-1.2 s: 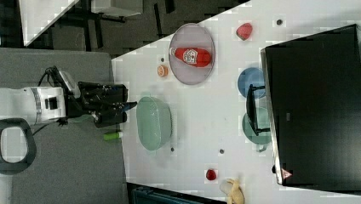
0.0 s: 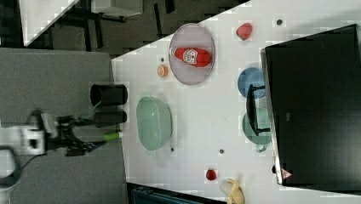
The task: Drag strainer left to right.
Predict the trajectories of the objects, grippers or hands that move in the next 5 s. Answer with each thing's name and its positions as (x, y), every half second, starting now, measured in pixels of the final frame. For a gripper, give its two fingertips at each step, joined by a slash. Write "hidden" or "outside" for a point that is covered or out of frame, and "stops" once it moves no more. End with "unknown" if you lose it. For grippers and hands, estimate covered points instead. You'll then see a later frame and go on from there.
green oval strainer: (153, 123) (153, 123) (154, 123) (156, 126) (160, 127) (169, 125) (178, 124) (189, 122) (200, 120) (208, 119) (208, 119)
black robot gripper: (95, 121)/(107, 142) (118, 123)/(125, 143) (139, 124)/(142, 143) (152, 121)/(156, 142) (163, 118)/(168, 140) (174, 115)/(177, 139) (184, 112)/(186, 137) (197, 109)/(199, 136) (210, 107)/(213, 134) (212, 105)/(216, 132) (194, 105)/(201, 129)

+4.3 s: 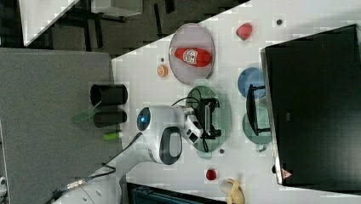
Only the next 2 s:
black robot gripper: (219, 105)/(221, 133) (201, 105)/(206, 130) (182, 104)/(191, 128) (147, 107)/(159, 131) (100, 113)/(115, 140)

